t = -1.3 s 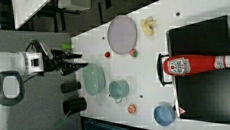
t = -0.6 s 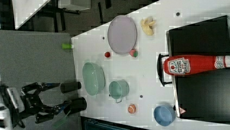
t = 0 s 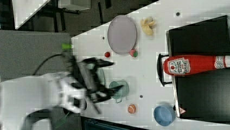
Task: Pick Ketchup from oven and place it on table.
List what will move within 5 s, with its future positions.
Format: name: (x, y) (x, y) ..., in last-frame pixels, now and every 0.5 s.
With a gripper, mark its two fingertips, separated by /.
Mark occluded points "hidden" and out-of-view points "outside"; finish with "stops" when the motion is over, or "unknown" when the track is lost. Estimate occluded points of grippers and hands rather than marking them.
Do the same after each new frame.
red ketchup bottle: (196, 65) (196, 65) (196, 65) (196, 66) (195, 67) (187, 67) (140, 62) (88, 58) (102, 63) (127, 69) (135, 73)
black two-finger gripper: (115, 64)/(124, 85) (152, 55)/(159, 79) (171, 48)/(176, 73) (172, 49)/(176, 72) (174, 50)/(177, 72) (167, 50)/(170, 71) (124, 52)/(128, 70) (78, 59)/(84, 70) (92, 65)/(98, 74) (117, 69)/(123, 78) (122, 69)/(128, 78)

